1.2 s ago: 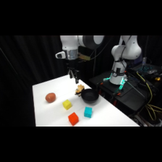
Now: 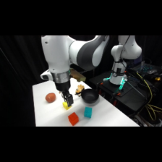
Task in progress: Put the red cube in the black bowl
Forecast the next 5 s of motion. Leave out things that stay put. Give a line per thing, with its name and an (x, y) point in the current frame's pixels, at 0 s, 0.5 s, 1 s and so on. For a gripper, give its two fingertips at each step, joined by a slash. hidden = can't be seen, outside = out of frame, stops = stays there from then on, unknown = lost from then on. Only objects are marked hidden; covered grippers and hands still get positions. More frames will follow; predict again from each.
red cube: (73, 119) (73, 119) (73, 119) (73, 119) (73, 119) (73, 118) (71, 116) (69, 107) (75, 95) (83, 89) (87, 88)
gripper: (64, 96)/(69, 105) (68, 108)/(75, 119) (70, 113)/(77, 124) (70, 113)/(76, 124) (70, 112)/(76, 122) (70, 112)/(75, 121) (70, 115)/(73, 120) (67, 105)/(70, 111) (74, 92)/(77, 97) (82, 86)/(84, 90) (86, 86)/(88, 89)

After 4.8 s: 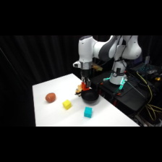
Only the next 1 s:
red cube: (86, 86) (89, 90) (90, 97)
gripper: (84, 85)/(86, 88) (88, 89)/(90, 92) (85, 88)/(88, 94)

